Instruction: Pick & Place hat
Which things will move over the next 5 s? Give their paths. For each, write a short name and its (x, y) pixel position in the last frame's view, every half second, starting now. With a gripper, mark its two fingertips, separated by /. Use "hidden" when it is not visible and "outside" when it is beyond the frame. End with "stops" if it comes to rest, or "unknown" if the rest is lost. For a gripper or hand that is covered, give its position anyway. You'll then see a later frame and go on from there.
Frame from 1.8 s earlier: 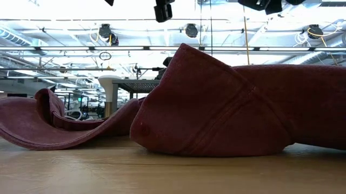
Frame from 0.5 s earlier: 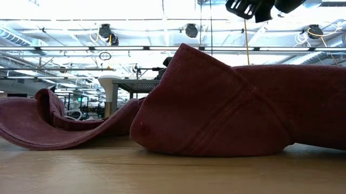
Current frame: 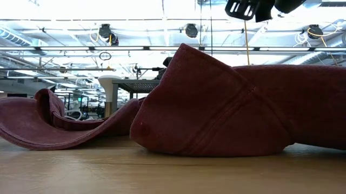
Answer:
dark green cap: hidden hidden hidden hidden hidden (191, 5) (193, 16) (195, 26) (194, 37) (192, 46) (190, 53)
robot's left gripper: outside outside outside outside outside outside outside outside (198, 17)/(198, 17) (191, 38)/(191, 38) (180, 53)/(180, 53)

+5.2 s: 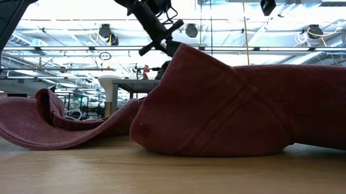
robot's left gripper: (175, 58)/(176, 58) (170, 61)/(172, 60) (168, 63)/(177, 57) (168, 53)/(180, 43) (166, 19)/(173, 5) (152, 3)/outside outside outside (8, 24)/(60, 13) outside/(46, 70) outside/(50, 99)
robot's right gripper: outside outside outside outside outside outside outside stops

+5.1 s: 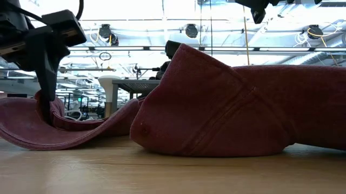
maroon cap: (65, 122) (65, 121) (91, 116) (116, 71) (128, 26) (137, 1) (146, 0) hidden hidden hidden hidden
robot's left gripper: outside/(50, 99) (14, 112)/(34, 105) (53, 101)/(54, 100) (79, 66)/(80, 66) (104, 27)/(105, 26) outside outside outside outside outside outside
robot's right gripper: outside/(232, 0) outside/(232, 0) outside/(232, 3) outside/(229, 9) outside/(210, 7) outside outside outside outside outside outside

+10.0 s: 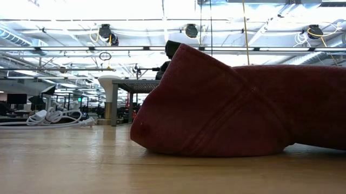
maroon cap: hidden hidden hidden (204, 0) (187, 3) (161, 8) (147, 24) (146, 37) (146, 51) (144, 60) (145, 63)
robot's right gripper: outside outside outside outside outside outside outside (141, 8)/(141, 10) (142, 22)/(142, 23) (148, 35)/(148, 36) (156, 46)/(156, 46)

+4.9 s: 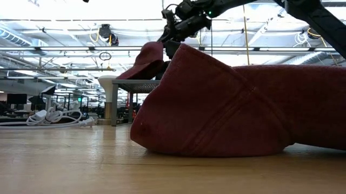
maroon cap: (241, 105) (241, 105) (241, 105) (241, 105) (241, 105) (241, 105) (241, 105) (241, 105) (241, 105) (241, 73) (241, 34)
robot's right gripper: (155, 46)/(155, 47) (158, 49)/(160, 52) (158, 36)/(163, 43) (157, 14)/(159, 20) outside/(187, 6) outside outside/(250, 14) (277, 50)/(272, 71) (275, 96)/(276, 116) (279, 102)/(279, 115) (292, 93)/(292, 94)

